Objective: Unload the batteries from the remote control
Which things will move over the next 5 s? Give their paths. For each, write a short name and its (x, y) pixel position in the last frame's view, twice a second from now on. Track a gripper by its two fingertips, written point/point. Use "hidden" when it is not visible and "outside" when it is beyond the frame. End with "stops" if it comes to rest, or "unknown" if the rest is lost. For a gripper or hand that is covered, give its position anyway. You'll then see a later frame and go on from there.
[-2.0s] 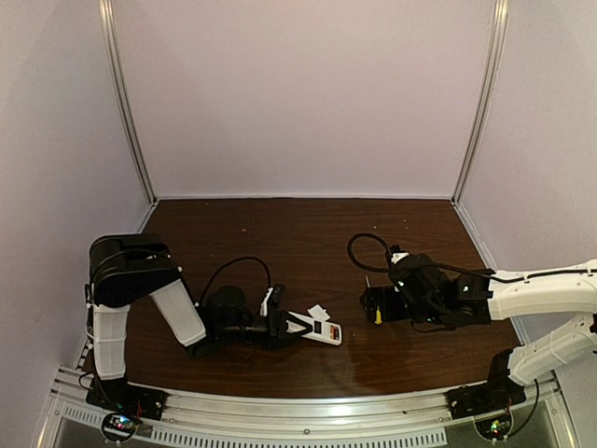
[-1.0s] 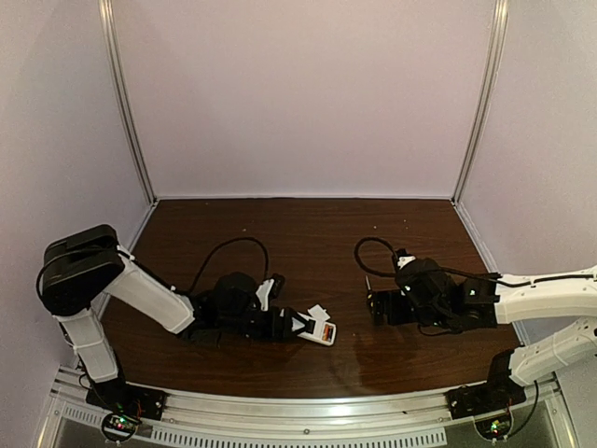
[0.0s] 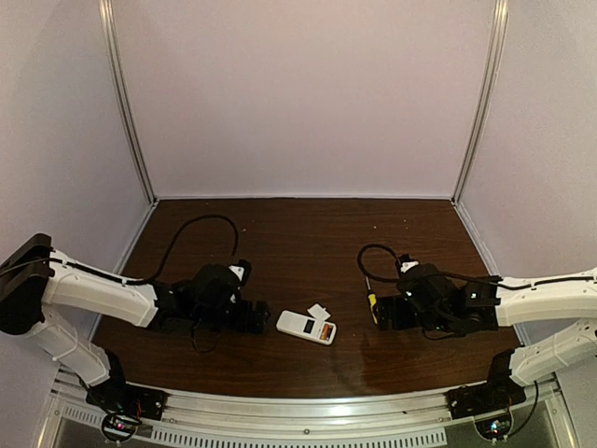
yellow-handled screwdriver: (373, 301) (373, 301) (373, 301) (373, 301) (373, 301) (373, 301) (373, 300) (373, 295) (364, 290) (345, 296) (328, 313)
left gripper: (269, 316)/(269, 311) (255, 293)/(256, 288) (238, 272)/(239, 266) (237, 273)/(238, 267) (240, 273)/(241, 267) (243, 273)/(243, 267) (244, 274)/(244, 268) (247, 275)/(246, 269) (255, 276)/(254, 272) (266, 283)/(248, 269) (277, 298)/(272, 281)
right gripper: (377, 317)/(373, 307) (374, 327)/(372, 312) (372, 327)/(371, 312) (373, 327)/(375, 312) (374, 325)/(379, 313) (373, 321)/(382, 314) (375, 317)/(383, 313) (376, 312)/(382, 308) (369, 311)/(376, 305) (357, 321)/(363, 315) (348, 338)/(353, 331)

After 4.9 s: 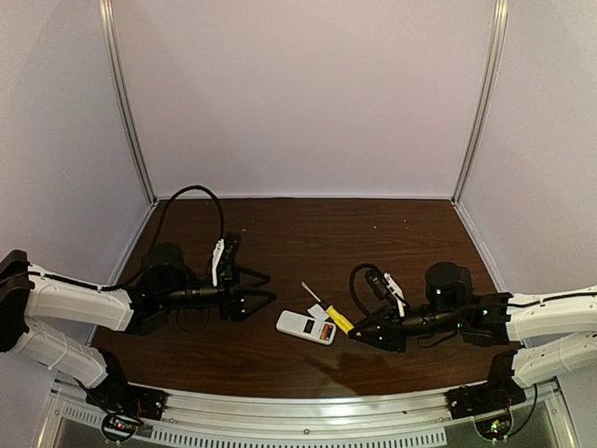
yellow-handled screwdriver: (329, 311) (317, 325) (313, 332) (313, 331) (315, 333) (315, 323) (309, 310) (301, 303) stops
left gripper: (276, 297)/(271, 279) (286, 311)/(285, 296) (294, 317)/(295, 309) (300, 321)/(301, 316) (303, 325)/(304, 320) (303, 317)/(303, 313) (291, 305)/(291, 302) (282, 299)/(282, 297) (277, 298)/(277, 295) (275, 298)/(275, 294) (273, 297)/(272, 289)
right gripper: (349, 336)/(354, 329) (341, 348)/(346, 341) (338, 354)/(343, 347) (337, 353)/(342, 347) (338, 355)/(345, 343) (332, 342)/(343, 320) (325, 327)/(334, 301) (309, 318)/(316, 295) (301, 312)/(308, 297) (300, 309)/(307, 299) (300, 306)/(307, 298)

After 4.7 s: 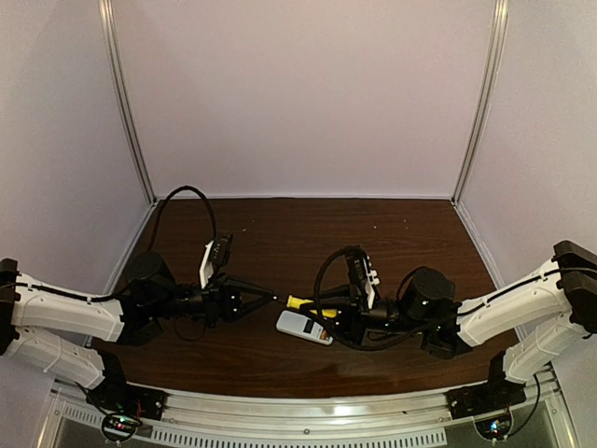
white remote control: (306, 328) (306, 328) (306, 328) (306, 328) (308, 328) (311, 328) (321, 330) (338, 332) stops
yellow-handled screwdriver: (297, 302) (298, 301) (325, 294) (366, 299) (369, 299) (372, 298) (378, 296) (388, 293) (392, 293) stops
small black battery: (328, 333) (328, 333) (328, 333) (328, 333) (331, 334) (333, 334) (343, 332) (359, 327) stops
left gripper: (274, 298)/(274, 294) (272, 296)/(271, 287) (277, 298)/(274, 284) (289, 305)/(290, 300) (295, 316)/(296, 311) (301, 327)/(302, 322) (313, 339)/(310, 330) (330, 351)/(319, 336) (318, 351)/(324, 341) (321, 354)/(307, 335) (325, 355)/(310, 333)
right gripper: (300, 308)/(307, 300) (300, 305)/(307, 298) (328, 299)/(334, 292) (365, 302)/(370, 297) (368, 302)/(373, 296) (370, 301)/(376, 295) (377, 299)/(382, 294) (387, 297)/(392, 291) (391, 297)/(396, 291) stops

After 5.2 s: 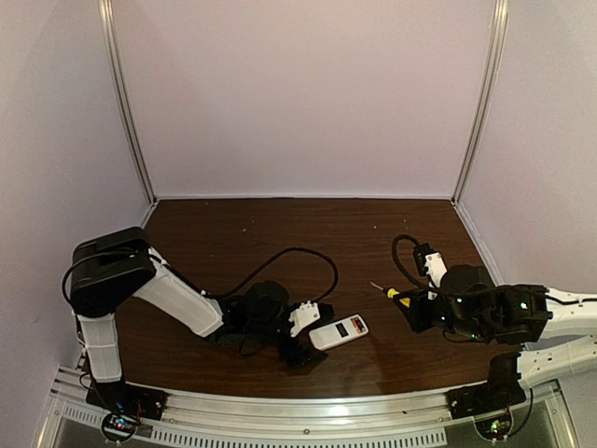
white remote control: (339, 332) (339, 332) (339, 332) (337, 332) (329, 330) (322, 323) (317, 310) (318, 316) (317, 322) (315, 326) (314, 327)
yellow-handled screwdriver: (395, 295) (395, 295) (396, 296) (397, 296) (400, 296) (397, 296) (388, 296) (373, 302) (368, 311) (367, 317) (364, 323)
small black battery: (360, 325) (360, 325) (360, 325) (358, 325) (350, 324) (343, 315) (338, 299) (339, 307) (340, 317) (338, 322) (336, 322)
left gripper: (326, 356)/(312, 332) (333, 351)/(319, 328) (340, 346)/(327, 325) (343, 342)/(330, 322) (335, 341)/(324, 320) (327, 334)/(317, 314) (320, 320)/(310, 302) (320, 326)/(311, 308) (318, 333)/(312, 313) (316, 336)/(311, 317) (314, 337)/(309, 317)
right gripper: (394, 299)/(399, 293) (394, 299)/(400, 293) (395, 299)/(401, 294) (396, 300)/(402, 294) (400, 300)/(405, 294) (396, 299)/(402, 294) (386, 299)/(391, 293) (373, 306)/(378, 299) (369, 316)/(373, 308) (368, 322)/(370, 314) (364, 327)/(367, 320)

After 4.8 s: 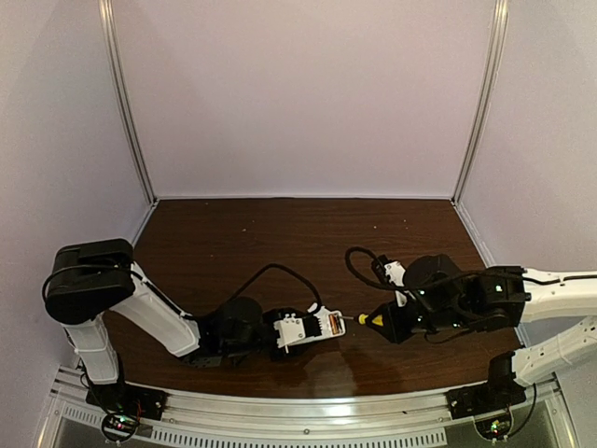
yellow-handled screwdriver: (366, 319) (362, 328) (361, 325) (361, 323) (360, 322) (359, 320) (356, 322) (354, 325) (353, 327) stops
right gripper: (366, 324)/(368, 316) (362, 330)/(365, 324) (361, 329)/(364, 321) (361, 327)/(363, 320) (359, 326)/(362, 318) (358, 325)/(361, 317) (355, 326)/(358, 319) (353, 329)/(355, 321) (352, 330)/(355, 323) (350, 331)/(352, 324) (347, 330)/(350, 323)

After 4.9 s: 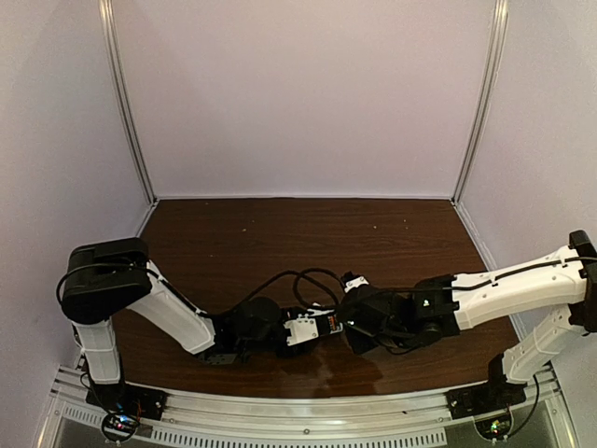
yellow-handled screwdriver: (348, 327) (354, 325) (355, 324) (355, 322) (355, 322) (357, 322) (360, 323) (359, 324) (358, 323) (361, 316) (367, 304)
small black battery: (335, 322) (335, 323) (334, 324) (334, 323) (333, 321) (335, 327) (337, 342) stops
right gripper: (346, 330)/(349, 323) (353, 329)/(356, 321) (355, 328)/(358, 320) (355, 326)/(358, 319) (355, 326)/(357, 318) (357, 325)/(359, 319) (361, 327)/(364, 320) (360, 327)/(363, 321) (358, 327)/(361, 319) (362, 319)/(365, 313) (369, 308)/(372, 301)

